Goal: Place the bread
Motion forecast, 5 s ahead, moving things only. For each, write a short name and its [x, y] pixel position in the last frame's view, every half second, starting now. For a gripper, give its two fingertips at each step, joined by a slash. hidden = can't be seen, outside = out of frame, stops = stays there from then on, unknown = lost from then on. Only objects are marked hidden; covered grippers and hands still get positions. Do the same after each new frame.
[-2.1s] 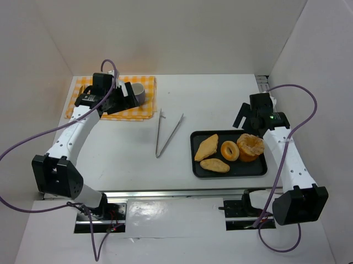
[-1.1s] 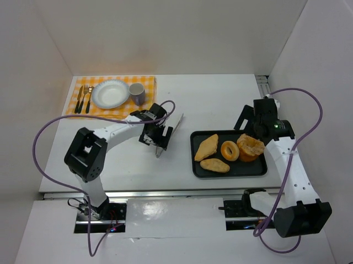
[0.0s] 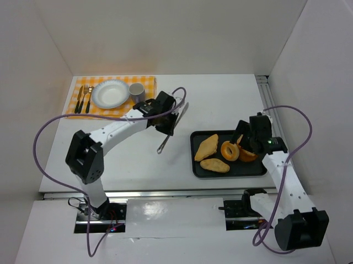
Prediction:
metal tongs: [173, 127] [188, 152] [188, 153] [190, 154] [194, 157] [193, 164] [197, 163] [190, 149] [149, 107] [106, 92] [103, 91]
oblong bread roll: [215, 166] [215, 166] [215, 166] [215, 166] [215, 165] [215, 165] [216, 163] [208, 145] [163, 93] [110, 79] [108, 88]
bagel: [230, 151] [230, 151] [230, 151] [230, 151] [230, 151] [230, 151] [230, 151] [229, 146] [225, 133] stops
robot's left gripper: [172, 135]/[172, 135] [186, 159]/[186, 159] [184, 159]/[187, 163] [181, 154]/[187, 160] [189, 154]/[194, 161] [187, 161]/[193, 171] [191, 161]/[196, 171] [194, 157]/[197, 163] [139, 103]/[146, 104] [102, 94]/[108, 90] [101, 101]/[110, 93]
robot's right gripper: [233, 140]/[251, 148] [242, 117]/[262, 125] [246, 116]/[267, 124] [245, 116]/[266, 124] [245, 116]/[266, 124] [244, 117]/[265, 124] [243, 118]/[264, 125] [243, 119]/[263, 126] stops

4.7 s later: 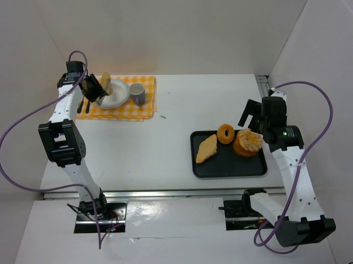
metal tongs: [104, 93] [103, 89] [158, 92] [187, 148] [191, 152] [193, 146] [144, 110] [114, 92] [112, 93] [113, 93] [116, 107]
oblong bread roll: [106, 84] [109, 91] hidden [110, 91] stops
diamond-shaped flat bread: [207, 148] [206, 148] [206, 148] [206, 148] [206, 148] [207, 141] [154, 101] [121, 83] [116, 86] [119, 88] [120, 89]
robot's left gripper: [102, 98]/[107, 94] [100, 97]/[109, 91] [148, 90]/[157, 91] [181, 146]/[190, 153] [182, 152]/[193, 160] [186, 150]/[193, 155] [138, 99]/[145, 99] [107, 96]/[113, 92] [107, 95]/[112, 92] [104, 99]/[114, 92] [98, 78]/[108, 73]

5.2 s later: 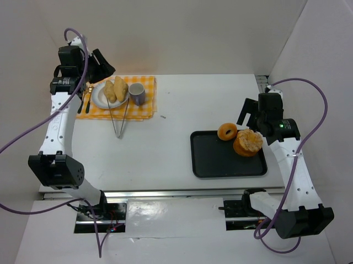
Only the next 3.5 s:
metal tongs: [118, 115] [119, 117] [119, 117] [118, 116] [113, 114] [131, 111] [159, 126] [174, 135]
robot's left gripper: [103, 73]/[113, 69] [104, 85]/[115, 80] [105, 117]/[116, 111] [110, 126]/[113, 124] [107, 123]/[107, 123] [152, 129]/[152, 129] [157, 134]/[172, 138] [136, 99]/[153, 100]

